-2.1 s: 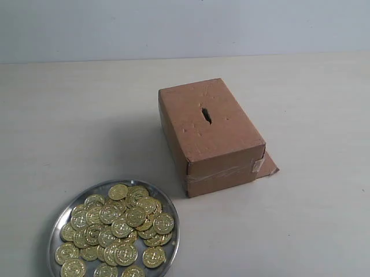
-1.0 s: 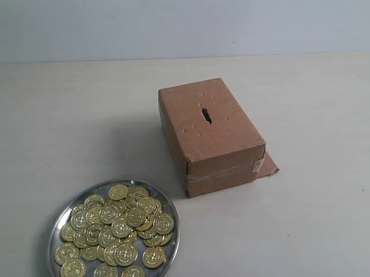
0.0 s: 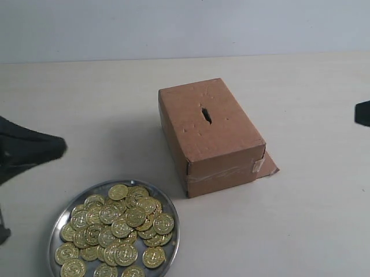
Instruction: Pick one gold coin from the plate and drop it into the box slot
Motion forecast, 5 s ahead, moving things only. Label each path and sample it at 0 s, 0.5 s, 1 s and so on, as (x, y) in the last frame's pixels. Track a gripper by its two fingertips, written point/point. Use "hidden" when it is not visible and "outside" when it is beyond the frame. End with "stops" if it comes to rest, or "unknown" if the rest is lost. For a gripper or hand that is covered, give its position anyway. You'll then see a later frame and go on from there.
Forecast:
robot's left gripper: (57, 144)/(57, 144) (117, 214)/(117, 214) (130, 233)/(130, 234) (118, 221)/(118, 221) (140, 203)/(122, 217) (149, 197)/(119, 220) (143, 203)/(115, 221) (145, 197)/(118, 212) (144, 205)/(116, 219) (152, 207)/(124, 220) (153, 206)/(125, 220)
robot's right gripper: (359, 115)/(359, 115) (296, 147)/(297, 147) (296, 146)/(296, 146) (295, 147)/(296, 147) (295, 147)/(296, 147) (294, 147)/(295, 147) stops

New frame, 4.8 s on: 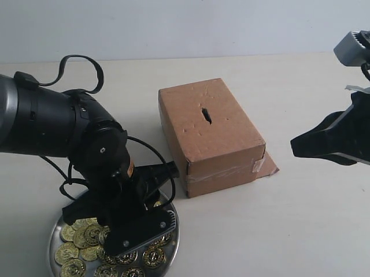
gold coin: hidden hidden hidden hidden hidden (123, 140) (120, 138) (114, 135) (116, 130) (126, 128) (135, 125)
robot's left gripper: (152, 206)/(124, 219) (154, 205)/(127, 220) (152, 206)/(129, 219) (152, 206)/(129, 219) (153, 170)/(134, 191) (129, 135)/(119, 166) (121, 114)/(114, 149) (111, 116)/(103, 151) (117, 109)/(112, 145) (127, 107)/(124, 143) (128, 107)/(125, 143)
robot's right gripper: (293, 149)/(293, 149) (292, 150)/(293, 150) (292, 150)/(293, 150) (292, 149)/(292, 149) (278, 145)/(278, 145) (243, 131)/(243, 131) (202, 117)/(202, 117) (120, 126)/(139, 130) (113, 123)/(139, 130) (116, 122)/(141, 128) (125, 122)/(127, 123)

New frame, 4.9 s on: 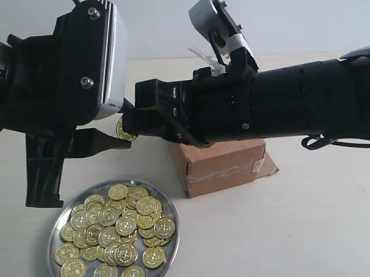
gold coin: (127, 128) (165, 113) hidden hidden hidden hidden hidden hidden hidden hidden hidden
robot's left gripper: (128, 107)/(125, 143) (108, 65)/(108, 142) outside outside outside outside outside outside outside outside (15, 183)/(16, 185)
robot's right gripper: (124, 123)/(131, 124) (142, 116)/(143, 117) (215, 95)/(215, 95) (198, 99)/(199, 98) (201, 103)/(202, 102) (206, 101)/(207, 101) (204, 102)/(204, 102) (199, 103)/(209, 101) outside outside outside

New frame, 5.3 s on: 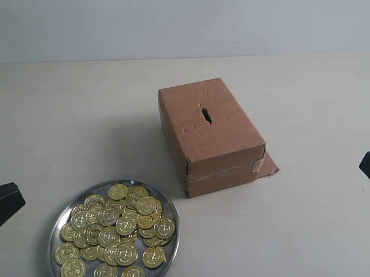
robot's left gripper: (21, 192)/(22, 193) (24, 199)/(25, 200) (24, 199)/(25, 200) (24, 199)/(25, 200) (24, 199)/(25, 200) (24, 199)/(25, 200) (24, 199)/(25, 200) (24, 199)/(25, 200) (24, 199)/(25, 200) (24, 199)/(25, 200) (22, 196)/(23, 198)
robot's right gripper: (362, 162)/(362, 162) (364, 163)/(364, 163) (364, 163)/(364, 163) outside outside outside outside outside outside stops

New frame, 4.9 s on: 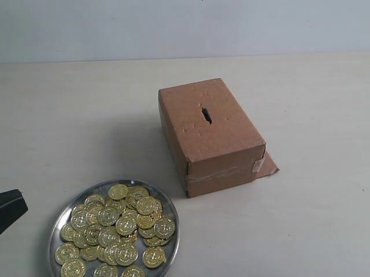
robot's left gripper: (24, 199)/(25, 200) outside outside outside outside stops

